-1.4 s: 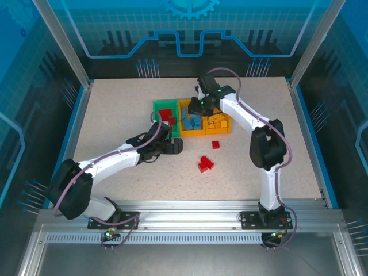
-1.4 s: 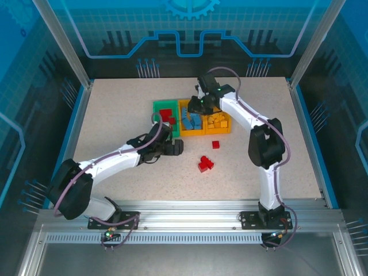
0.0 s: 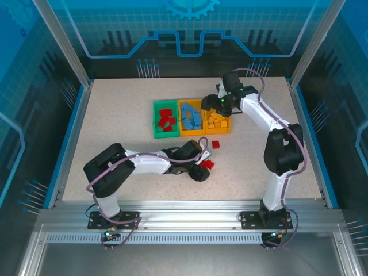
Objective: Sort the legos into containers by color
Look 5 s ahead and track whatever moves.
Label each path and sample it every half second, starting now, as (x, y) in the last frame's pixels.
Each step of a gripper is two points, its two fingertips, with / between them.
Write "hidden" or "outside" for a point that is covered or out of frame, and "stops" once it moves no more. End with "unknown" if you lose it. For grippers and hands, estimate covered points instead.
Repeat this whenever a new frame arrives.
small red lego brick: (203, 166) (191, 148) (180, 131) (168, 115) (164, 121) stops
small red lego brick: (216, 144) (216, 144) (216, 144) (216, 144) (216, 144) hidden hidden (167, 119) stops
robot's left gripper: (197, 164)/(206, 174) (198, 163)/(202, 168) (176, 134)/(182, 137) (162, 117)/(169, 118) (153, 119)/(171, 117) (143, 132)/(162, 127) (146, 147)/(165, 144) (167, 153)/(184, 158) (193, 156)/(207, 169) (203, 159)/(215, 174) (204, 159)/(212, 168)
robot's right gripper: (203, 108)/(215, 112) (207, 112)/(219, 116) (210, 133)/(223, 134) (211, 144)/(224, 144) (214, 146)/(221, 145) (200, 136)/(205, 136) (170, 109)/(174, 110) (163, 110)/(175, 113) (186, 107)/(199, 111) (219, 111)/(232, 118) (223, 113)/(235, 121)

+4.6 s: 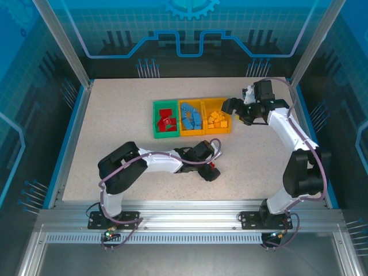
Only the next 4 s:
long red lego brick: (208, 162) (204, 154) (190, 124) hidden (167, 125) stops
robot's left gripper: (203, 159)/(215, 173) (203, 157)/(211, 166) (171, 111)/(183, 115) (157, 113)/(170, 113) (148, 113)/(168, 112) (120, 124)/(141, 123) (117, 133)/(137, 133) (116, 129)/(136, 128) (117, 128)/(136, 127)
robot's right gripper: (222, 110)/(235, 117) (223, 114)/(235, 121) (227, 137)/(240, 143) (229, 141)/(243, 147) (235, 136)/(253, 139) (242, 132)/(263, 132) (240, 131)/(260, 129) stops

